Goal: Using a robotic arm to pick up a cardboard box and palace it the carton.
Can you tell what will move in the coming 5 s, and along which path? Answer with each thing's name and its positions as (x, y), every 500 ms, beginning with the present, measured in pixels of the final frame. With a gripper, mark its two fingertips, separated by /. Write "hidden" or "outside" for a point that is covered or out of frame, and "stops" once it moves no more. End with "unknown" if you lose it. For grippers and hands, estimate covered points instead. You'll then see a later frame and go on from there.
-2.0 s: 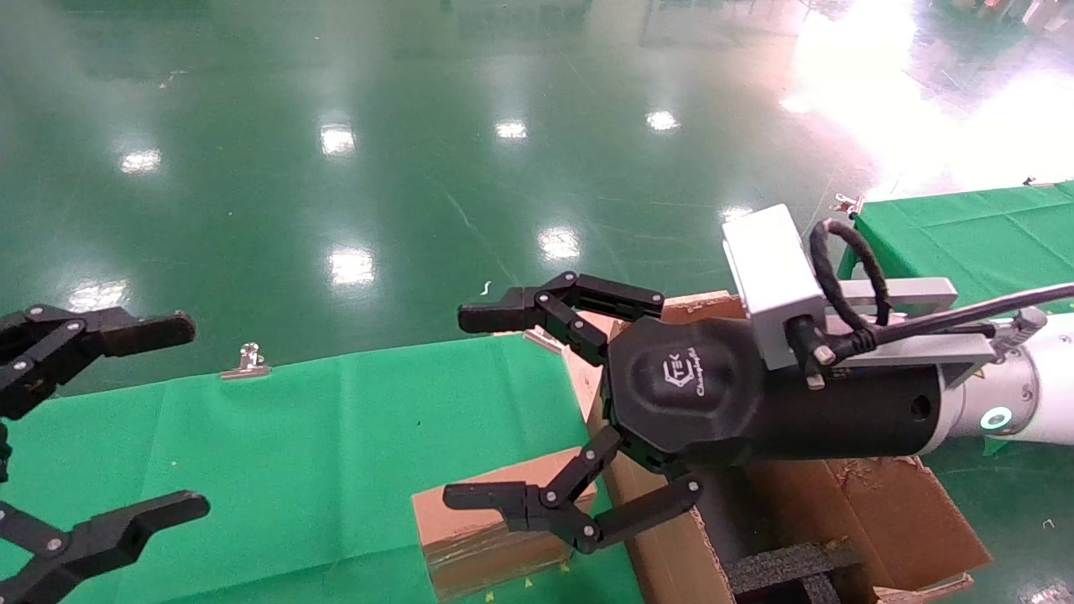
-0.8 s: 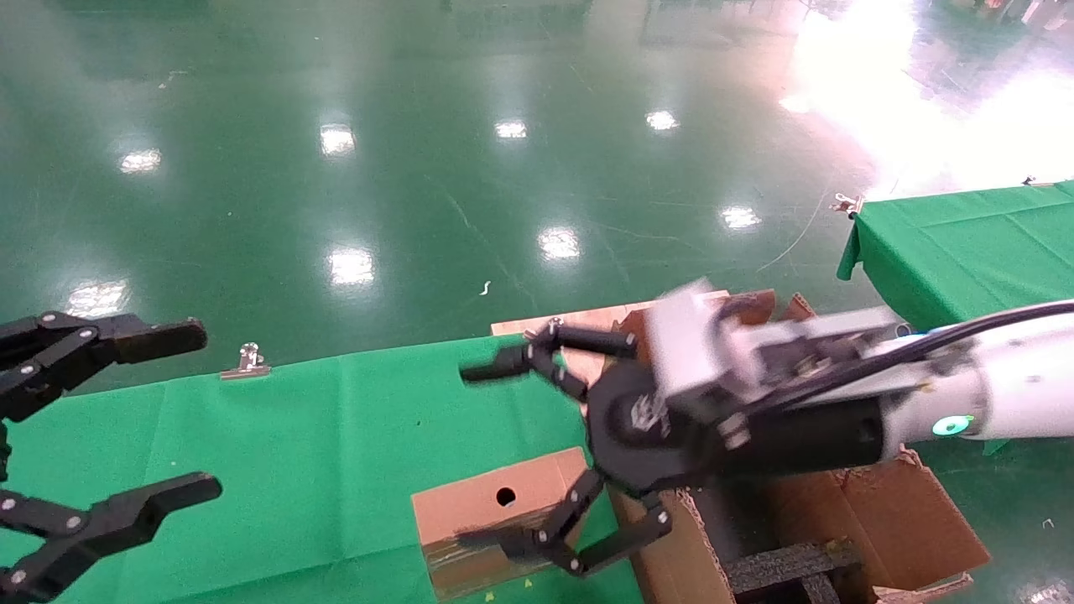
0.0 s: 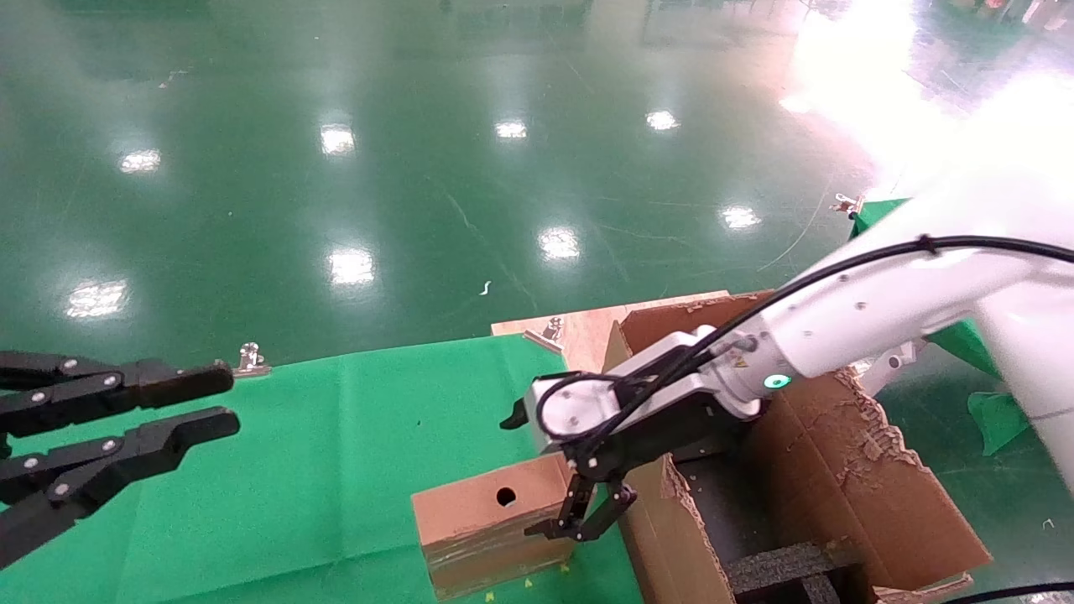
small cardboard box: (502, 522) (502, 522) (502, 522) (502, 521) (499, 509) (521, 381) (558, 266) (661, 269) (781, 300) (837, 326) (851, 350)
robot's left gripper: (147, 433)/(140, 384) (148, 413)/(147, 402) (148, 413)/(146, 401) (146, 435)/(139, 382) (131, 474)/(118, 356) (115, 498)/(100, 344) stops
robot's right gripper: (531, 516)/(510, 434) (528, 522)/(502, 446) (529, 526)/(501, 453) (524, 522)/(500, 461) (514, 508)/(502, 475) (535, 389)/(530, 373) (579, 257)/(575, 241) (669, 227)/(667, 211) (813, 271)/(813, 257) (846, 314)/(846, 300) (850, 328)/(855, 318)

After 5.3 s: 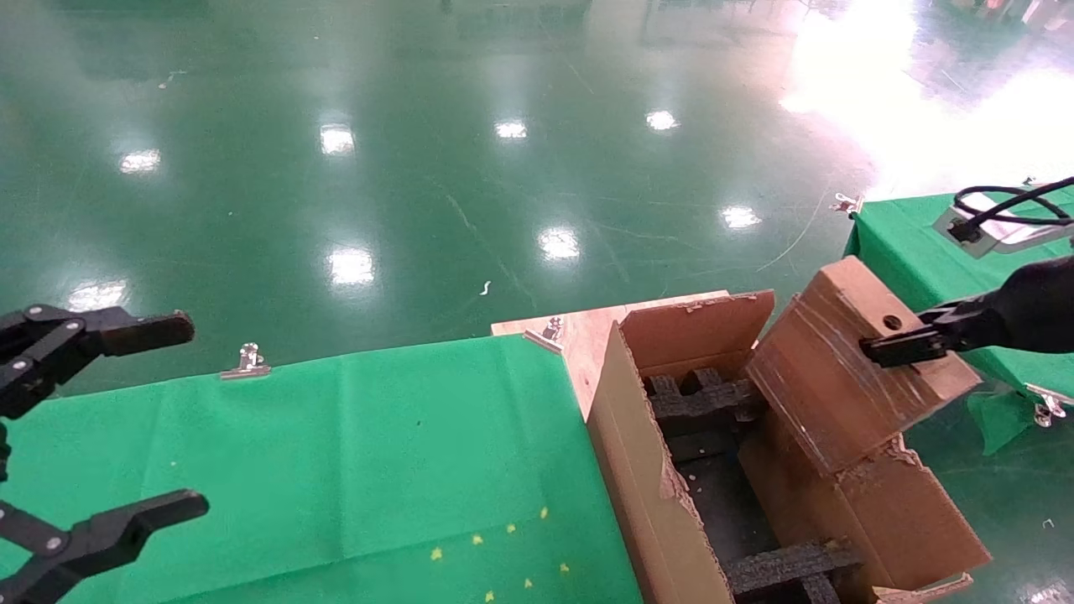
small cardboard box: (859, 364) (854, 359) (864, 389) (847, 411) (831, 433) (816, 449) (805, 457) (798, 463) (794, 468) (794, 470) (794, 482)
robot's right gripper: (863, 334)/(870, 328) (865, 333)/(873, 329) (869, 359)/(878, 356) (856, 388)/(864, 385) (835, 406)/(844, 403) (812, 420)/(820, 417) (797, 434)/(805, 432) (791, 450)/(799, 447) (786, 458)/(793, 454) (785, 457)/(798, 451) (780, 438)/(810, 425)

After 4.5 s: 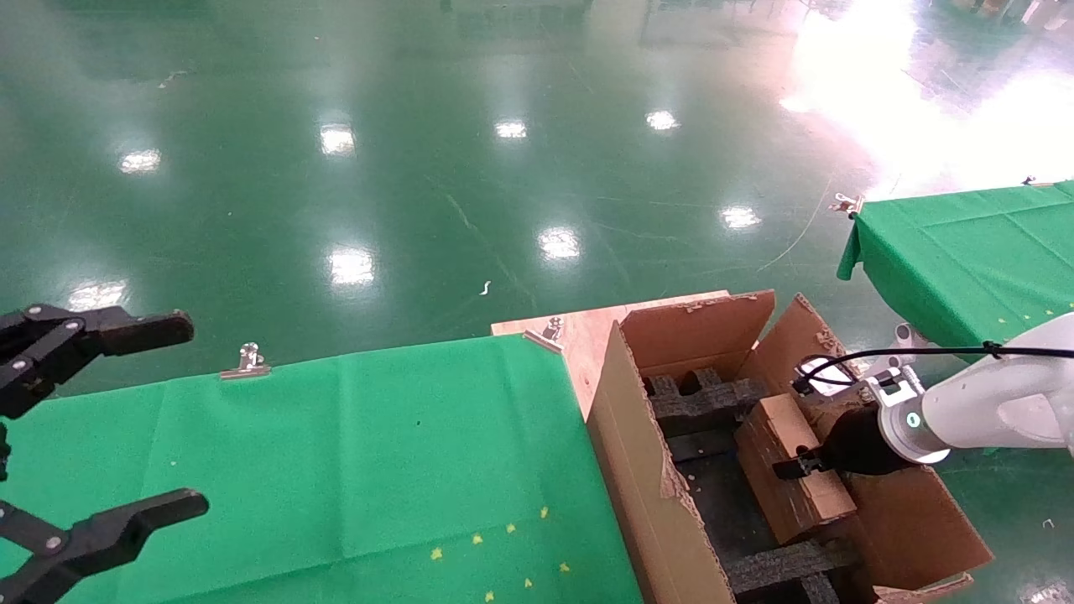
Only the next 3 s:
small cardboard box: (794, 470) (794, 482) (777, 487) stops
robot's right gripper: (785, 457)/(798, 451) (780, 438)/(810, 425) (748, 353)/(790, 334) (677, 258)/(721, 237) (661, 257)/(703, 236) (587, 287)/(624, 258) (519, 319)/(549, 273)

